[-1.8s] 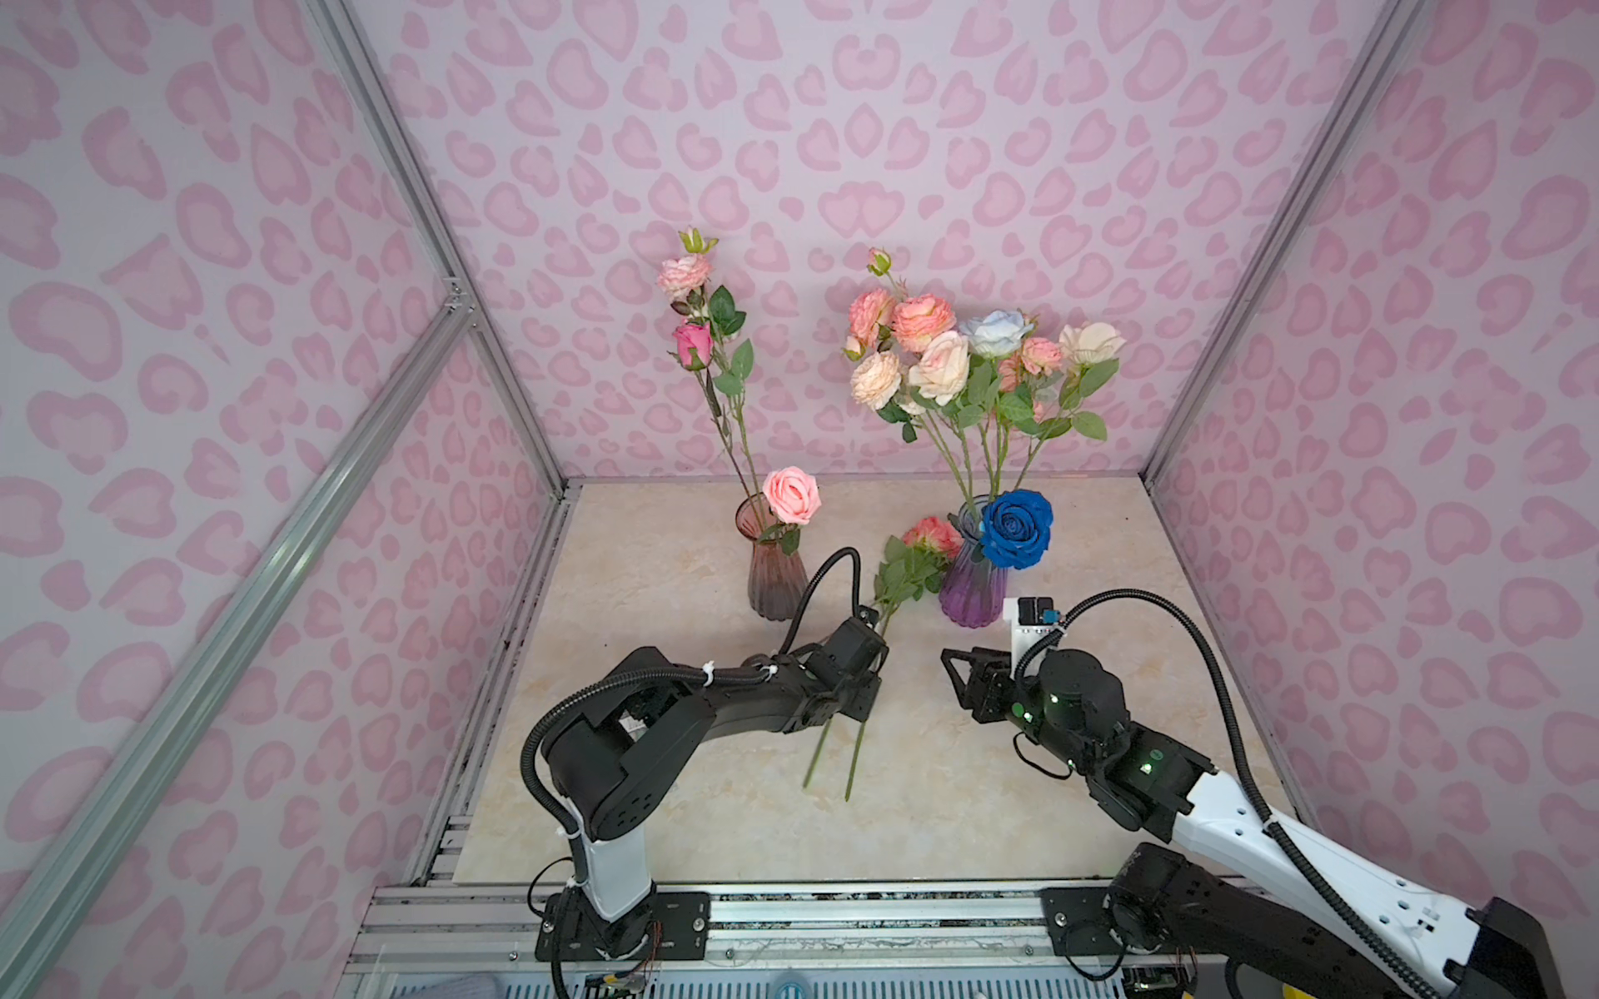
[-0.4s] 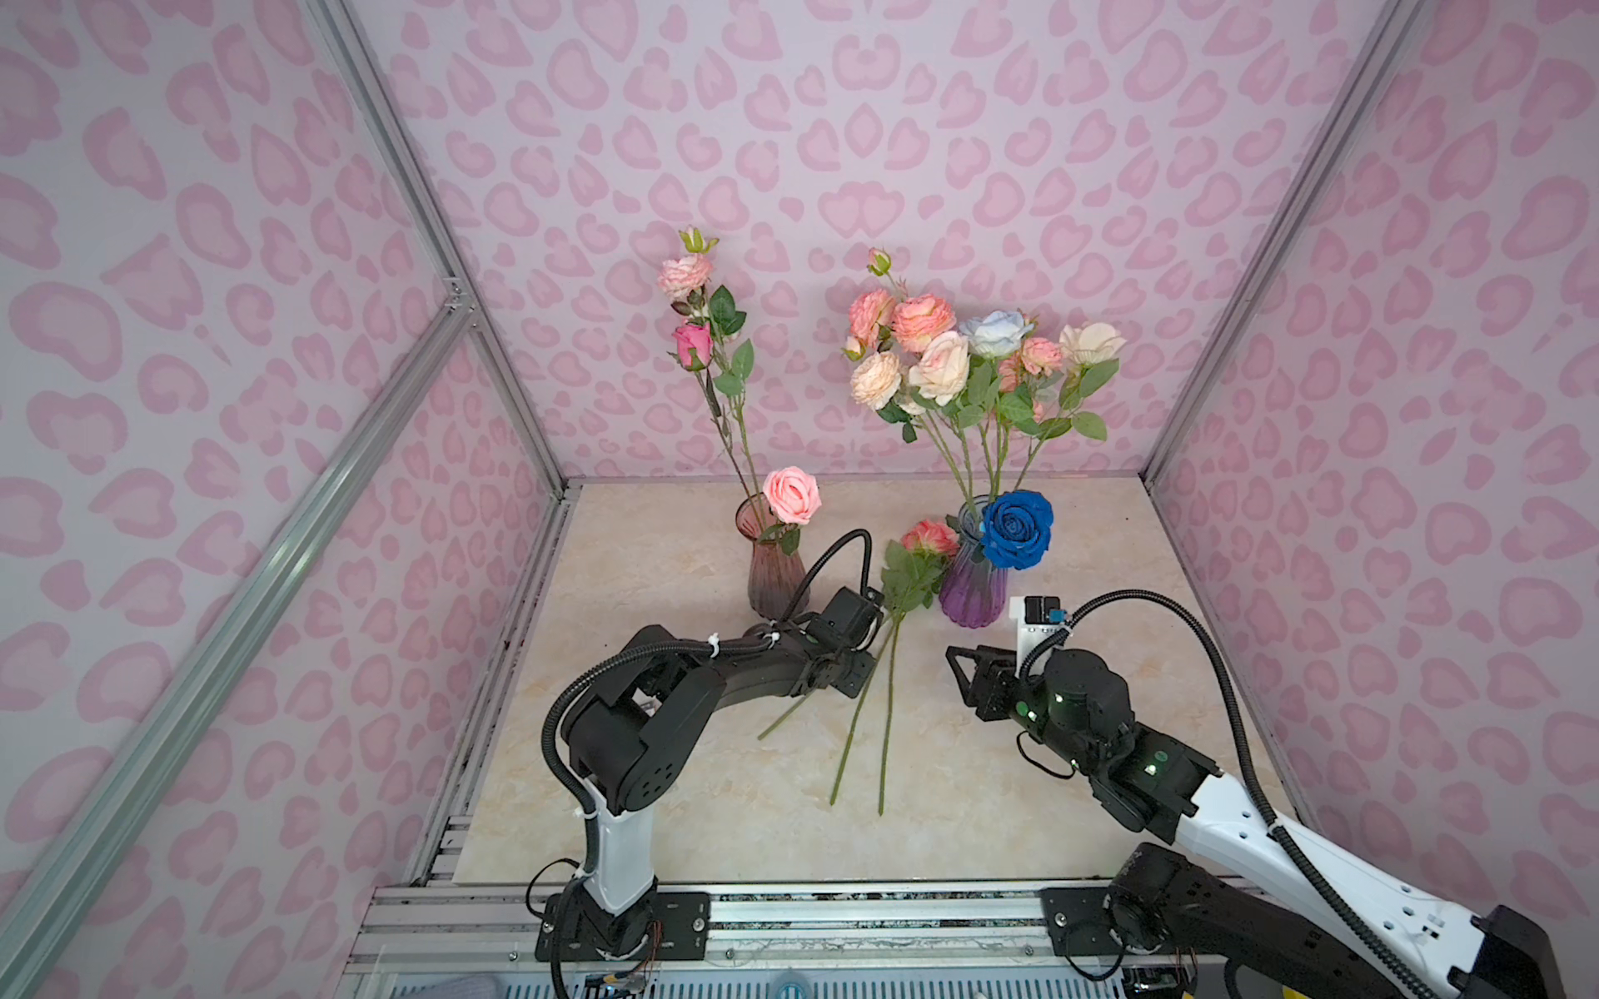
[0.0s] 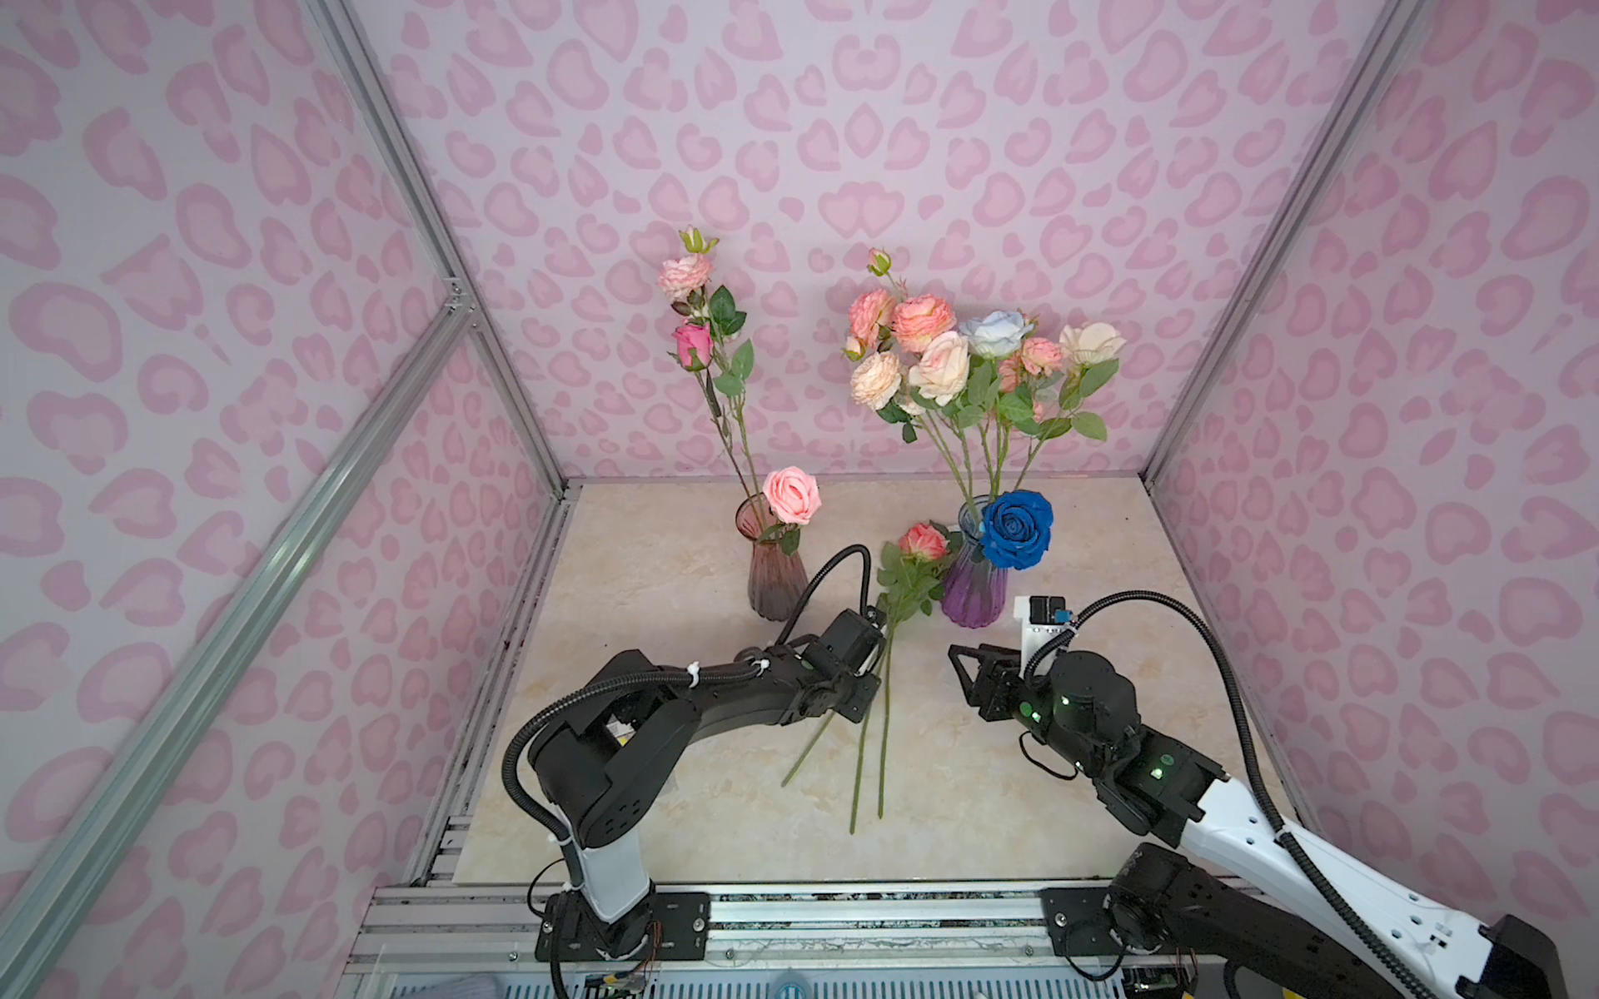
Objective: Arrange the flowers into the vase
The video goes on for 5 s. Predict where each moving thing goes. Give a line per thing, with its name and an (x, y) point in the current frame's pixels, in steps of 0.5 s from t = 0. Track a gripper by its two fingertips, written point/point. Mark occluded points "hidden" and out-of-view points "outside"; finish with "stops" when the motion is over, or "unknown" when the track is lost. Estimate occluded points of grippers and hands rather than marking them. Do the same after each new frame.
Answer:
large coral rose: (894, 642) (897, 644) (899, 622) (895, 618) (889, 604) (897, 600) (905, 597) (911, 589) (916, 577) (789, 335) (607, 183)
short pale pink rose: (787, 527) (787, 527) (787, 527) (787, 527) (787, 527) (787, 527) (787, 527) (787, 527) (787, 527) (787, 527) (717, 517)
robot's left gripper: (856, 684)/(857, 685) (861, 678)/(863, 679) (860, 659)/(862, 660) (856, 661)/(858, 662) (847, 653)/(850, 654) (826, 674)/(829, 674) (820, 660)/(862, 676) (872, 633)/(913, 664) (921, 639)/(923, 640) (829, 448)/(833, 451) (639, 304)/(646, 305)
robot's right gripper: (952, 649)/(978, 648) (951, 653)/(977, 652) (909, 671)/(936, 670) (859, 674)/(874, 673) (854, 662)/(854, 661) (879, 676)/(880, 676) (900, 687)/(901, 686) (892, 691)/(893, 690) (891, 695)/(899, 689) (911, 692)/(938, 675) (899, 689)/(926, 673)

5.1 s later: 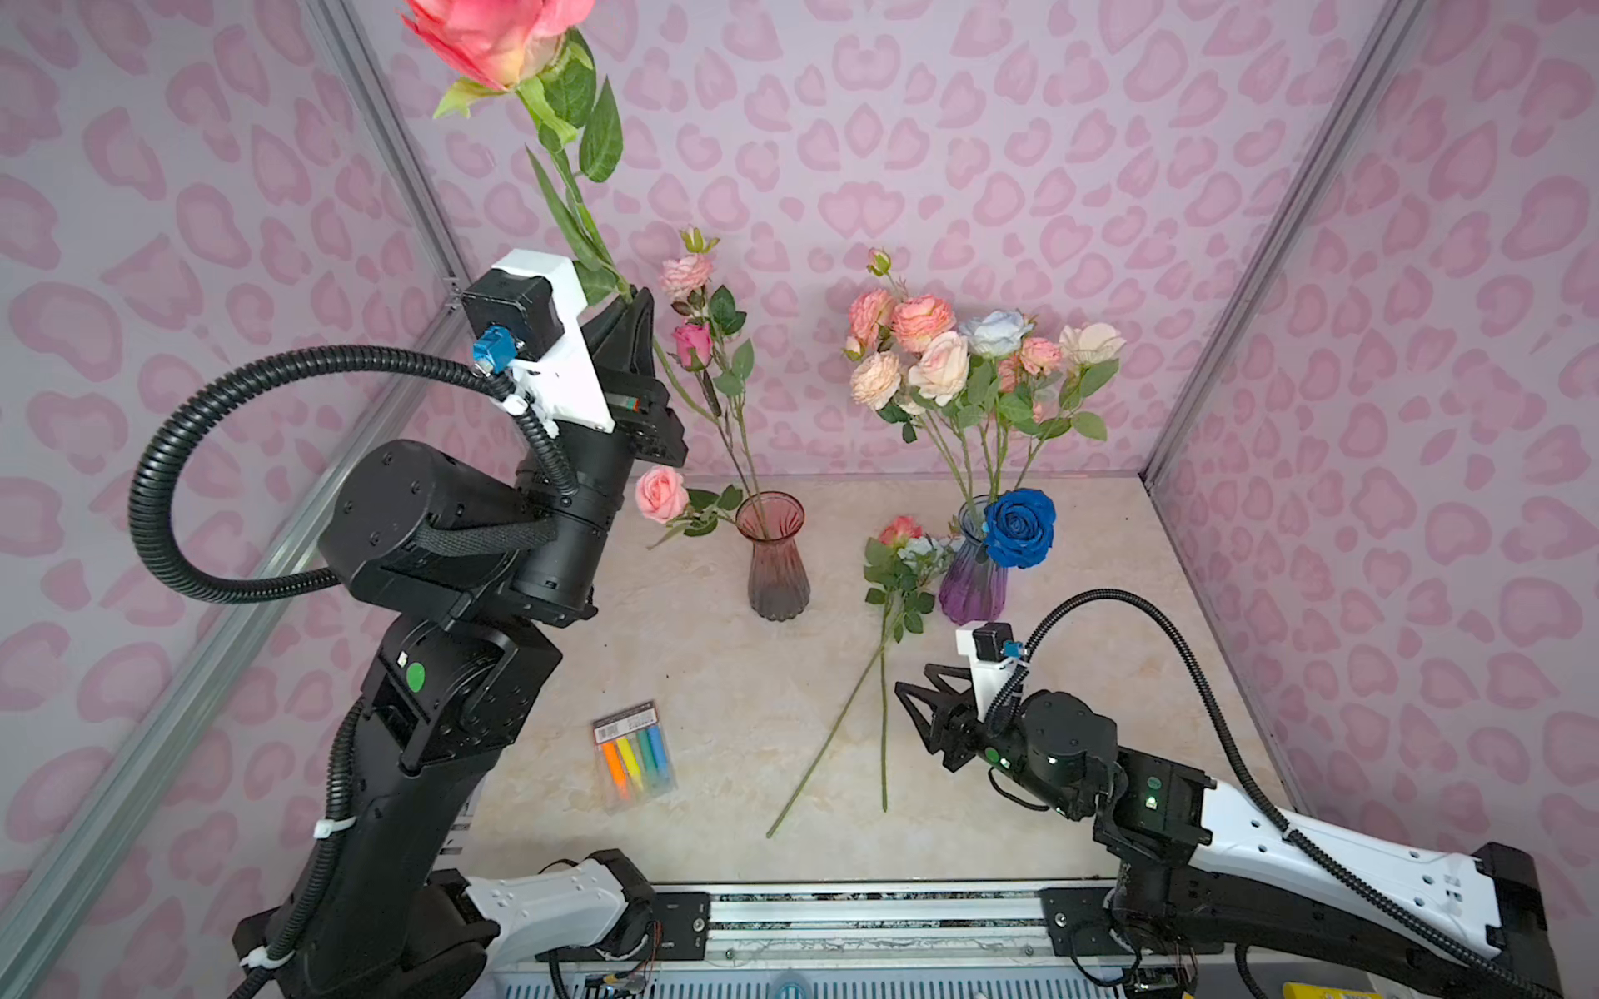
large coral rose: (570, 160) (696, 266) (813, 372) (790, 460) (754, 477) (720, 504) stops
light blue flower spray: (867, 659) (867, 659) (867, 659) (867, 659) (867, 659) (867, 659) (867, 659) (867, 655) (858, 631) (818, 579) (803, 472)
robot's left gripper: (646, 293)/(652, 294) (790, 308)/(794, 309) (802, 417)/(807, 418) (753, 416)/(800, 422) (711, 337)/(778, 348) (851, 551)/(884, 572) (871, 629)/(900, 647) (880, 649)/(891, 655) (877, 628)/(880, 629) (816, 596)/(820, 597) (793, 536)/(797, 537)
robot's right gripper: (897, 687)/(924, 671) (908, 682)/(934, 667) (919, 671)/(945, 659) (916, 673)/(942, 660) (906, 671)/(932, 659) (939, 662)/(966, 653) (979, 661)/(1009, 657) stops

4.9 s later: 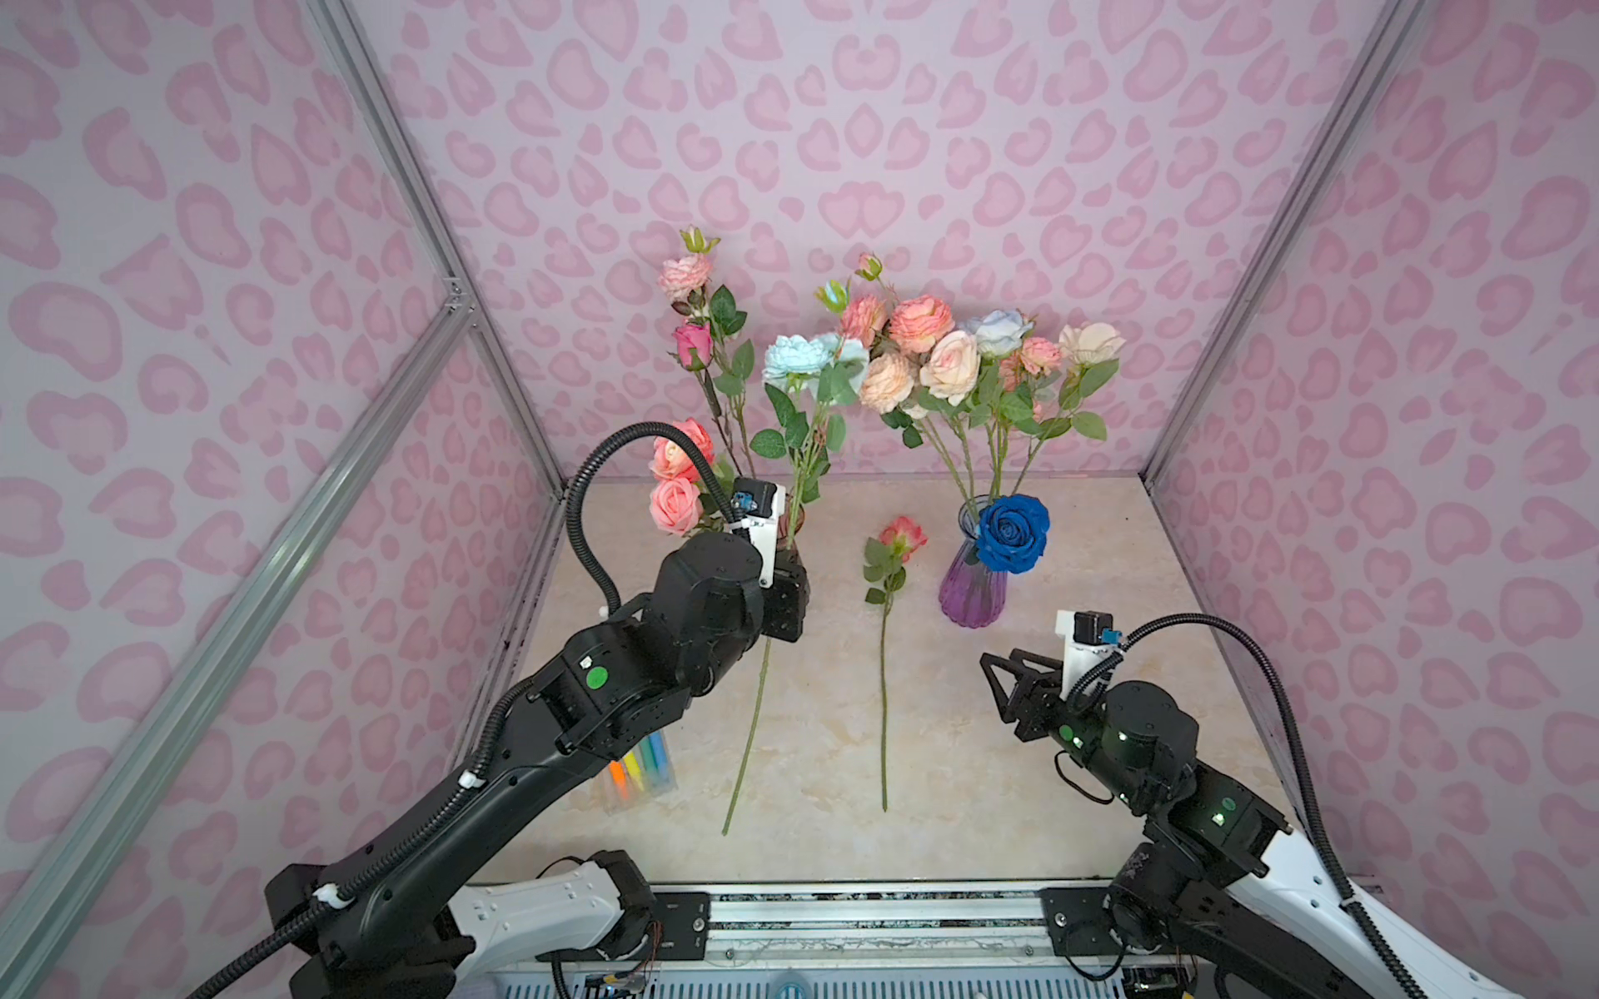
light blue flower spray: (792, 499) (849, 362) (859, 195) (802, 235) (807, 316) (807, 346) (807, 375) stops
robot's left gripper: (792, 554)/(796, 555) (842, 456)/(847, 457) (851, 293)/(856, 294) (802, 318)/(807, 318) (801, 392)/(812, 393) (788, 403)/(807, 403) (815, 359)/(858, 368) (869, 551)/(893, 561) (884, 621)/(908, 631) (875, 623)/(895, 628) (883, 633)/(885, 634)

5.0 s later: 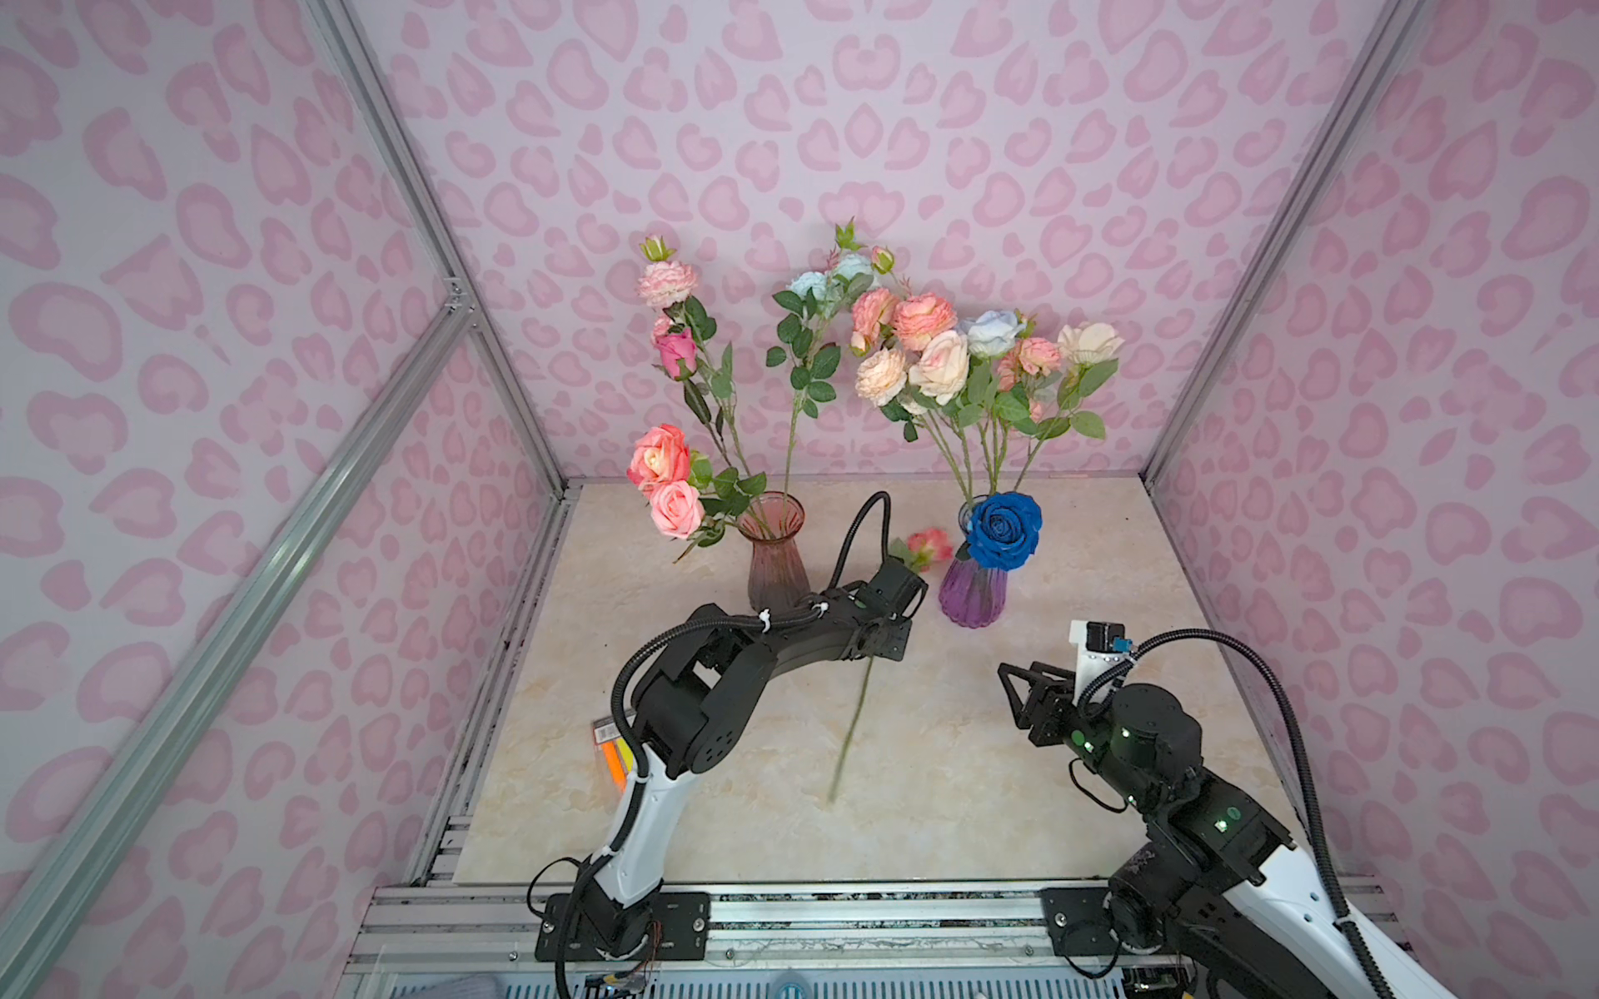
small coral rose: (882, 637) (869, 612) (799, 539) (848, 358) (834, 279) (810, 369) (797, 427) stops
robot's left gripper: (883, 633)/(885, 634) (866, 598)/(870, 599) (793, 553)/(798, 553) (847, 396)/(852, 397) (827, 306)/(831, 307) (797, 371)/(802, 372) (769, 348)/(835, 362) (603, 348)/(707, 357) (446, 541)/(546, 502) (446, 531)/(524, 483) (524, 586)/(573, 542)
robot's right gripper: (1001, 667)/(1030, 667) (1004, 666)/(1032, 665) (1003, 663)/(1030, 662) (997, 654)/(1023, 653) (995, 648)/(1023, 646) (1000, 642)/(1028, 640) (1003, 636)/(1032, 633) (1015, 614)/(1059, 610) (1042, 581)/(1112, 584) (1046, 578)/(1114, 582) (1054, 582)/(1124, 593)

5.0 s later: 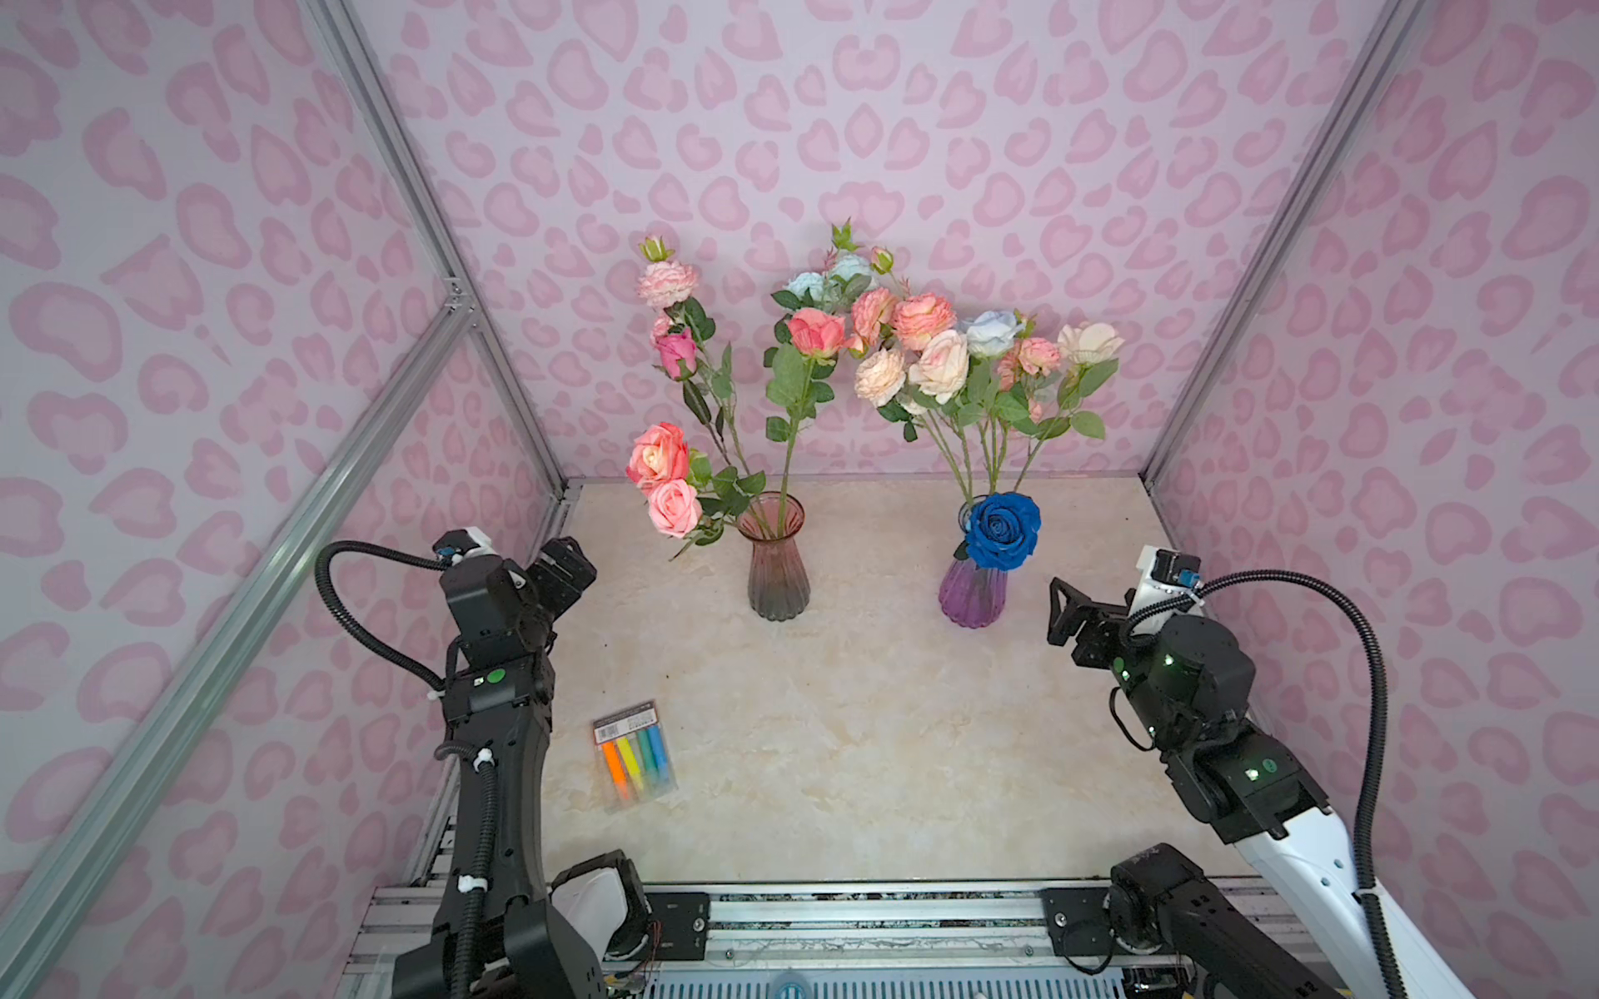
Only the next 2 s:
robot's left gripper: (524, 586)/(573, 542) (591, 613)/(648, 594) (605, 621)/(669, 614) stops
robot's right gripper: (1054, 582)/(1124, 593) (1074, 580)/(1147, 590) (1055, 604)/(1119, 606) stops

